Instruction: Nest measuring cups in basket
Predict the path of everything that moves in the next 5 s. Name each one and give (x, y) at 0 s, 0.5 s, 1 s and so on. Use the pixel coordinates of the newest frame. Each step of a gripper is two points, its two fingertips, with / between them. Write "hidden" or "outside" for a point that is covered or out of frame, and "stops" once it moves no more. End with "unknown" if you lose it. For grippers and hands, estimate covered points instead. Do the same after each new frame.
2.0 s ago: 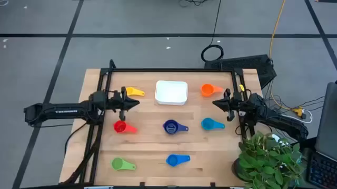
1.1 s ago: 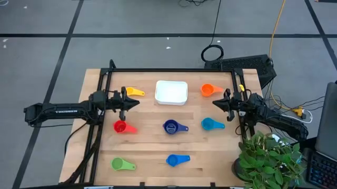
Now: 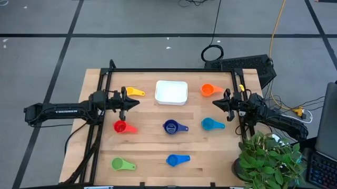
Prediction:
robot's right gripper: (212, 104)/(212, 104) (212, 104)/(212, 104) (212, 104)/(212, 104) (212, 104)/(212, 104) (212, 104)/(212, 104) (212, 104)/(212, 104) (212, 104)/(212, 104) (212, 103)/(212, 103) (213, 102)/(213, 102) (217, 90)/(217, 90) (211, 94)/(211, 94)

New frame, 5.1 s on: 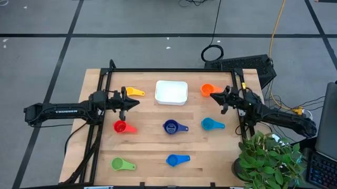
orange measuring cup: (211, 90) (211, 90) (211, 90) (211, 90) (210, 90) (210, 89) (209, 90) (207, 91) (206, 92) (203, 99) (204, 106)
robot's right gripper: (210, 94)/(210, 94) (210, 89)/(211, 87) (214, 93)/(217, 87) (216, 95)/(220, 88) (215, 93)/(217, 86) (213, 91)/(215, 84) (213, 94)/(214, 87) (209, 96)/(211, 89) (210, 95)/(211, 91) stops

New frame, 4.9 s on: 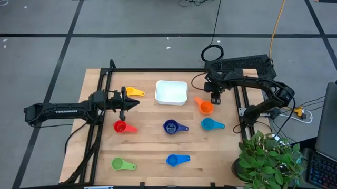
orange measuring cup: (204, 106) (204, 106) (204, 106) (204, 106) (204, 106) (204, 106) (204, 106) (204, 107) (204, 109) (198, 100) (188, 93)
robot's left gripper: (140, 102)/(140, 103) (140, 102)/(140, 103) (140, 102)/(140, 103) (140, 102)/(140, 103) (140, 102)/(140, 103) (140, 102)/(140, 103) (140, 102)/(140, 103) (140, 102)/(140, 103) (140, 102)/(140, 103) (140, 99)/(140, 100) (143, 89)/(144, 96)
robot's right gripper: (212, 96)/(212, 91) (218, 104)/(219, 97) (218, 104)/(220, 97) (212, 101)/(214, 95) (202, 100)/(205, 95) (202, 103)/(205, 98) (207, 106)/(211, 102) (208, 107)/(212, 102) (210, 106)/(210, 106) (205, 97)/(205, 97) (192, 88)/(192, 88)

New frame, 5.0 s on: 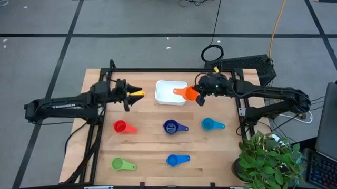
orange measuring cup: (188, 93) (177, 92) (174, 93) (172, 96) (170, 97) (169, 94) (169, 90) (170, 86) (170, 81) (172, 82) (173, 83)
robot's left gripper: (143, 89)/(144, 96) (154, 91)/(156, 99) (163, 92)/(165, 99) (167, 95)/(169, 103) (167, 101)/(167, 102) (167, 102)/(167, 102) (165, 94)/(165, 94) (165, 80)/(165, 80) (171, 87)/(171, 87) (171, 89)/(171, 89) (172, 90)/(172, 90)
robot's right gripper: (192, 88)/(192, 88) (185, 85)/(185, 85) (175, 90)/(175, 90) (175, 90)/(175, 90) (173, 94)/(173, 94) (175, 92)/(176, 88) (186, 87)/(191, 80) (188, 92)/(192, 87) (172, 91)/(176, 86) (169, 96)/(170, 91) (169, 102)/(169, 98)

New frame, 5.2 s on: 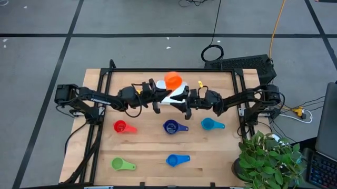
orange measuring cup: (173, 82) (173, 82) (173, 82) (173, 83) (174, 84) (175, 85) (176, 86) (178, 90) (176, 98) (172, 105) (173, 108)
robot's left gripper: (172, 90)/(172, 90) (172, 90)/(172, 90) (172, 91)/(172, 91) (172, 91)/(172, 91) (172, 93)/(172, 93) (172, 93)/(172, 93) (168, 89)/(169, 95) (162, 96)/(163, 106) (165, 101)/(164, 108) (167, 105)/(166, 111) (168, 107)/(167, 111)
robot's right gripper: (170, 103)/(170, 97) (168, 101)/(168, 96) (167, 99)/(167, 95) (165, 103)/(165, 100) (166, 99)/(166, 94) (166, 99)/(166, 99) (171, 96)/(171, 96) (177, 102)/(177, 102) (177, 113)/(177, 113) (175, 118)/(175, 118) (176, 123)/(176, 123)

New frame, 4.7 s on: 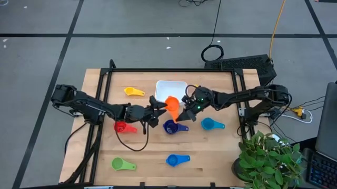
orange measuring cup: (173, 107) (173, 108) (172, 108) (170, 106) (168, 107) (169, 112) (173, 116) (175, 121) (175, 125) stops
robot's left gripper: (168, 105)/(167, 110) (168, 108)/(168, 111) (168, 110)/(168, 110) (167, 109)/(167, 109) (163, 110)/(163, 110) (164, 117)/(164, 117) (170, 122)/(170, 122) (171, 127)/(171, 127) (171, 128)/(171, 129) (171, 127)/(171, 129) (166, 119)/(166, 122)
robot's right gripper: (175, 121)/(175, 121) (175, 123)/(175, 123) (175, 121)/(175, 121) (176, 118)/(175, 117) (179, 109)/(179, 107) (186, 88)/(189, 83) (193, 84)/(196, 79) (193, 85)/(196, 80) (193, 85)/(195, 80) (193, 85)/(195, 80) (193, 91)/(195, 85)

